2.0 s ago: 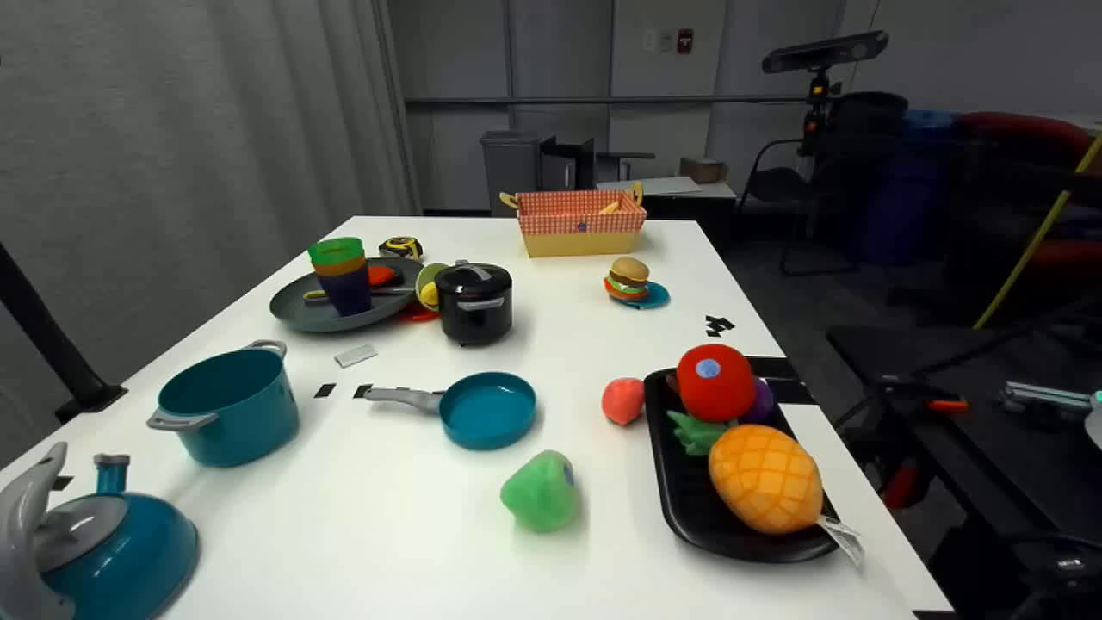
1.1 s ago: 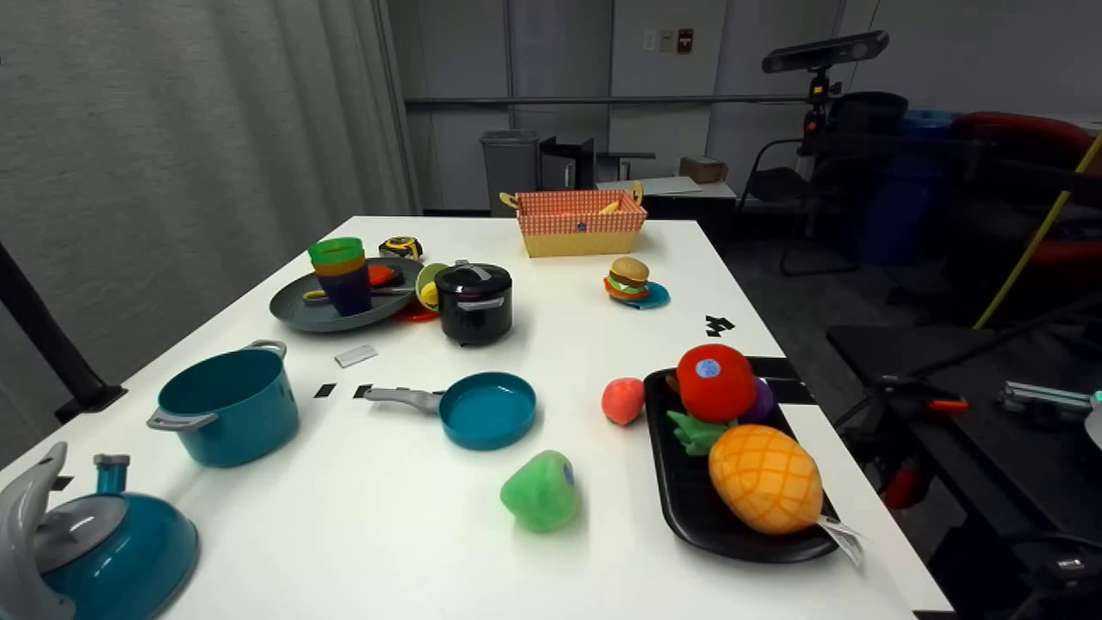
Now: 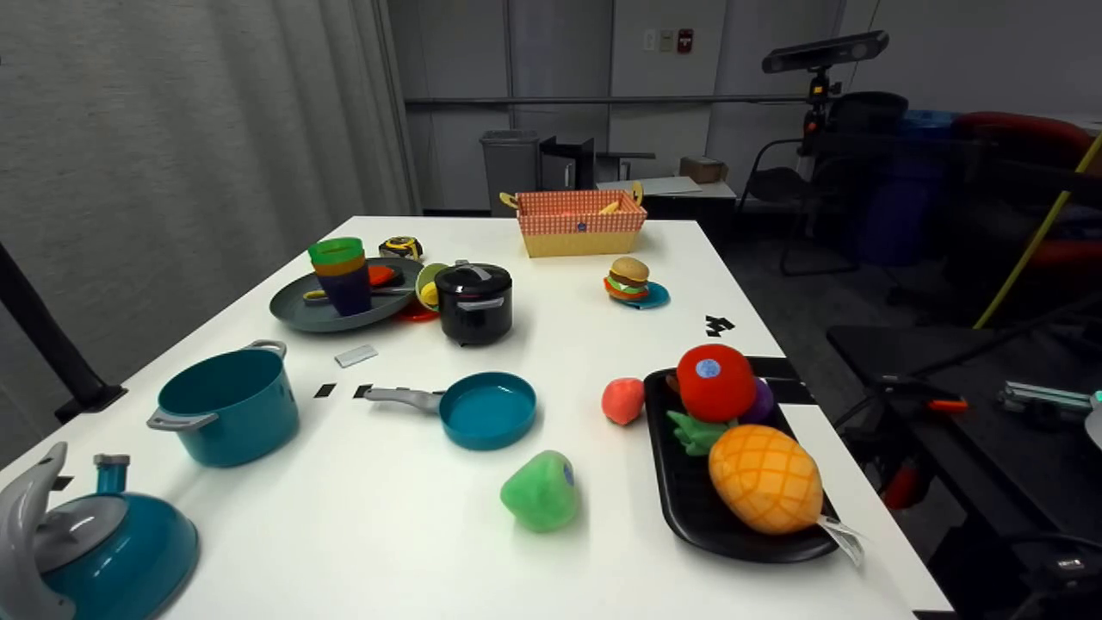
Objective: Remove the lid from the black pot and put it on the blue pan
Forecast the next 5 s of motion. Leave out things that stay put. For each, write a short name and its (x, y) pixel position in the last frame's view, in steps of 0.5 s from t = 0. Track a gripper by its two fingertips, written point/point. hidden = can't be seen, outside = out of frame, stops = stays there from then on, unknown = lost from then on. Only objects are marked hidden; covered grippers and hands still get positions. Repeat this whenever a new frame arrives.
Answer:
gripper: outside outside outside outside (982, 84)/(1042, 94) (874, 99)/(873, 111) (835, 97)/(817, 107) (834, 97)/(816, 107) (831, 101)/(808, 111) (750, 110)/(707, 114) (667, 120)/(623, 128)

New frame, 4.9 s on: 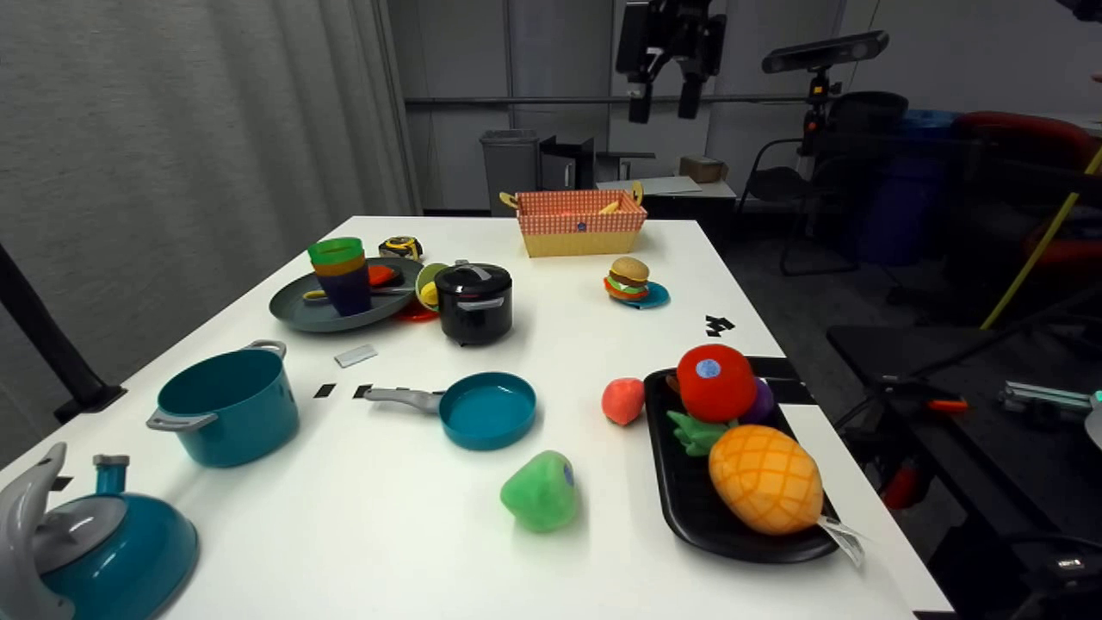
gripper: (686, 117)/(641, 123) (623, 128)/(579, 138) (602, 132)/(558, 143) (602, 139)/(559, 151) (574, 164)/(534, 179) (537, 186)/(494, 198) (513, 207)/(470, 220) (496, 231)/(454, 247) (487, 246)/(445, 264) (489, 255)/(447, 273) (491, 260)/(450, 279)

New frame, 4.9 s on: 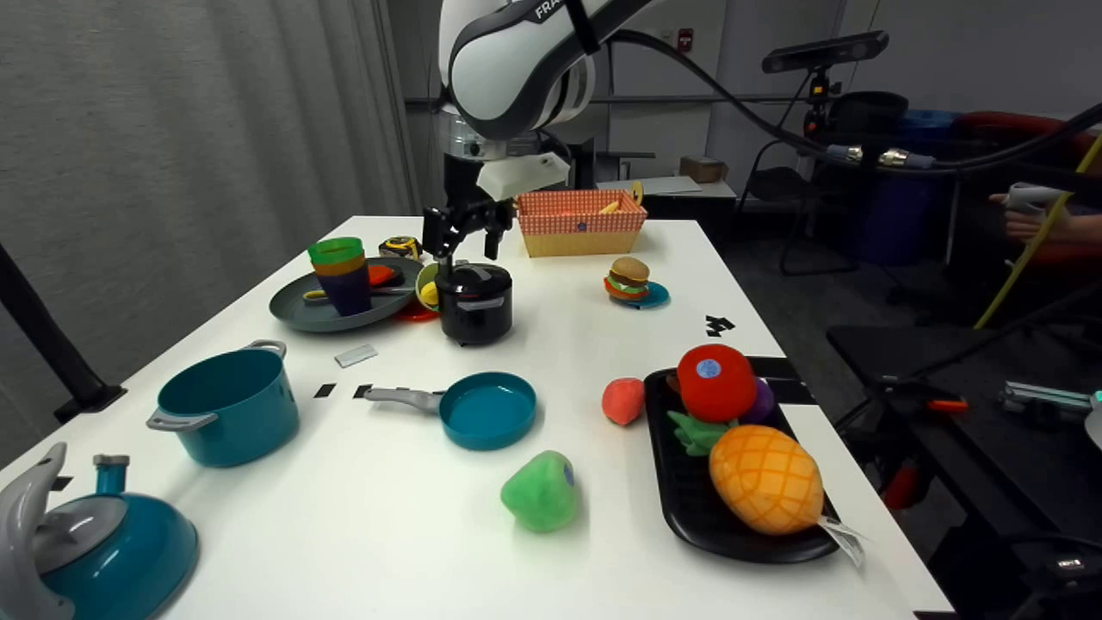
glass pot lid: (474, 279) (471, 279) (466, 275) (451, 259) (431, 252) (422, 281) (433, 321) (459, 350) (486, 360) (499, 372) (504, 381)
gripper: (491, 258)/(449, 277) (489, 269)/(457, 284) (473, 272)/(465, 275) (465, 259)/(458, 262) (439, 238)/(431, 241) (429, 271)/(421, 275) (441, 313)/(434, 319) (468, 339)/(462, 345) (494, 348)/(488, 354) (509, 363)/(504, 370) (513, 370)/(508, 377)

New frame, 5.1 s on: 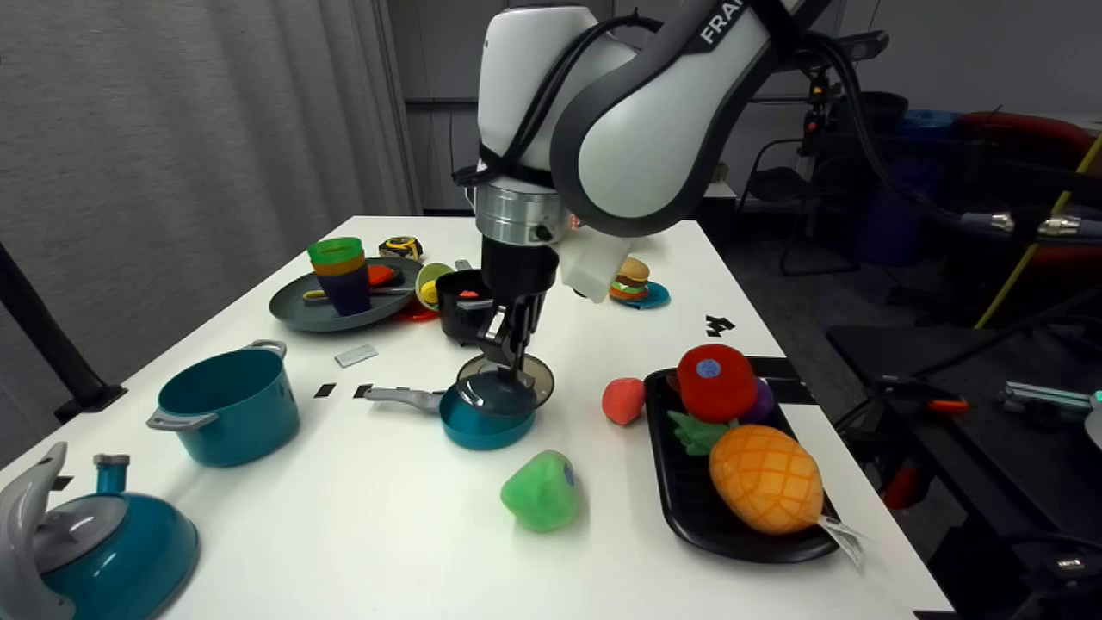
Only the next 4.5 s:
glass pot lid: (504, 382) (496, 389) (492, 392) stops
gripper: (512, 372)/(507, 379) (504, 378)/(500, 386) (493, 384)/(488, 391) (489, 376)/(473, 399) (492, 353)/(460, 398) (473, 319)/(436, 360) (450, 275)/(410, 315) (455, 234)/(417, 271) (483, 199)/(454, 233) (492, 196)/(467, 230)

